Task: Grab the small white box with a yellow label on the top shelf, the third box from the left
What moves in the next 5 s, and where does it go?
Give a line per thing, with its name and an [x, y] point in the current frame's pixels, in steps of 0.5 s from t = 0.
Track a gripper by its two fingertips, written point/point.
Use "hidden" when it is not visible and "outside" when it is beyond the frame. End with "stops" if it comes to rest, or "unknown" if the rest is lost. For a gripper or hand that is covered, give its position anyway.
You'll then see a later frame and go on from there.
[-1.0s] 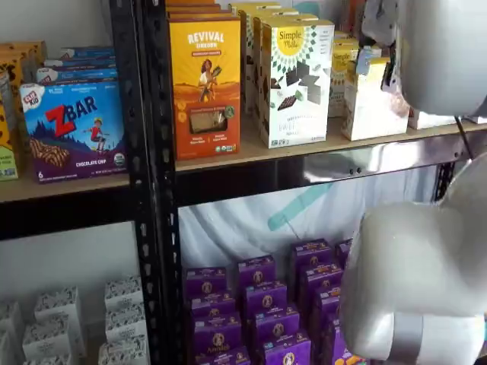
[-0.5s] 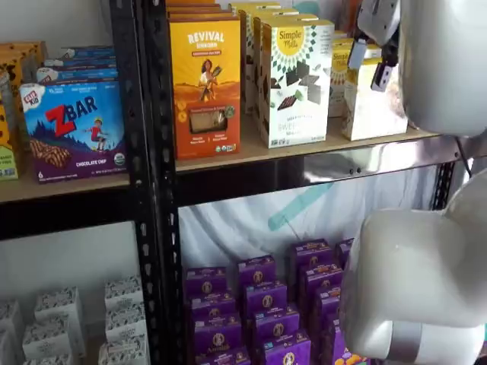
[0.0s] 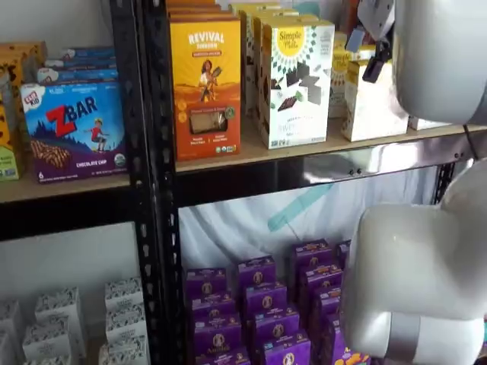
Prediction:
small white box with yellow label: [375, 99] [375, 99] [376, 99] [377, 99] [377, 99] [379, 99] [380, 100] [380, 100] [380, 100] [387, 100] [389, 106]
robot gripper: [351, 50]/[369, 81] [356, 55]/[376, 80] [360, 60]/[379, 85] [363, 66]/[383, 90] [365, 71]/[382, 91] [367, 76]/[379, 91] [368, 79]/[377, 90] [368, 79]/[376, 90] [367, 79]/[375, 90] [374, 78]/[382, 88] [376, 84]/[384, 95]

